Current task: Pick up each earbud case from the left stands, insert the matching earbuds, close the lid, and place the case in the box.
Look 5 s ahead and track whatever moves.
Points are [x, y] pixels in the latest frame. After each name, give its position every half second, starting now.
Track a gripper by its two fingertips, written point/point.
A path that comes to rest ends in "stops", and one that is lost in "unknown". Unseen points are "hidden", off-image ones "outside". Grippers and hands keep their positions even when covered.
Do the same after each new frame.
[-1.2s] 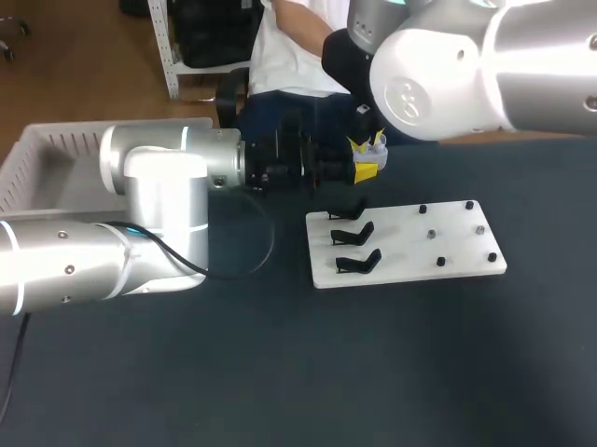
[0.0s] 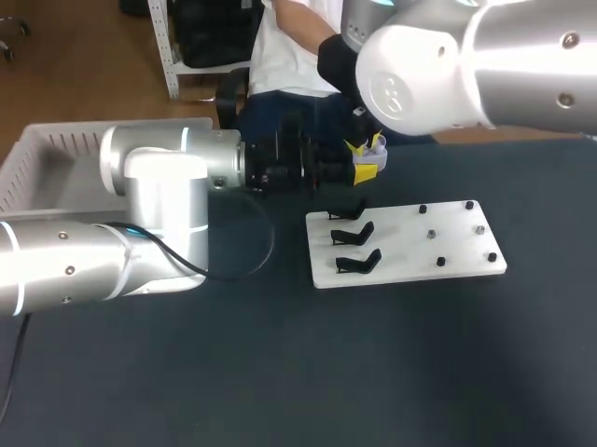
lavender earbud case: [370, 155] [371, 155] [371, 155] [371, 155] [371, 155] [370, 154] [370, 153] [370, 153] [370, 156] [352, 142] [287, 145]
robot's left gripper: [373, 159]/[375, 168] [373, 160]/[375, 169] [373, 160]/[376, 169] [374, 159]/[376, 168] [374, 159]/[376, 168] [373, 158]/[375, 167] [373, 158]/[375, 167] [373, 158]/[375, 167] [373, 158]/[375, 168] [368, 152]/[370, 161] [256, 107]/[260, 118]
robot's right gripper: [360, 151]/[367, 146] [360, 152]/[366, 147] [357, 154]/[368, 145] [356, 155]/[369, 144] [356, 154]/[370, 144] [356, 154]/[372, 143] [351, 113]/[369, 104] [368, 122]/[387, 115] [370, 134]/[390, 128] [383, 115]/[412, 109] [422, 132]/[476, 123]

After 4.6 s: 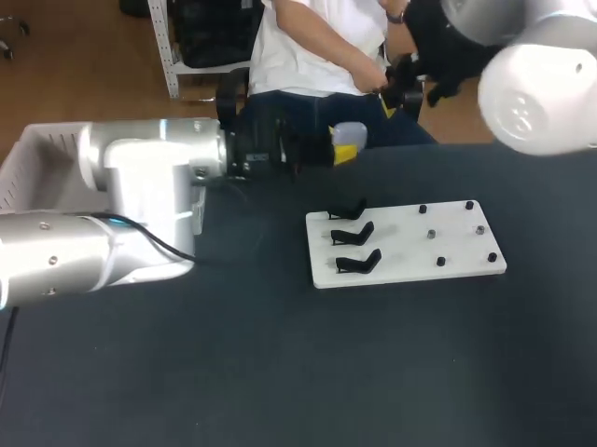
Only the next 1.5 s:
lavender earbud case: [349, 139] [271, 146] [193, 154] [146, 158]
robot's left gripper: [353, 139]/[356, 149] [227, 106]/[232, 116] [146, 138]/[152, 147] [150, 164]/[158, 173]
robot's right gripper: [391, 112]/[429, 105] [420, 135]/[474, 129] [432, 165]/[481, 157] [434, 170]/[482, 163]

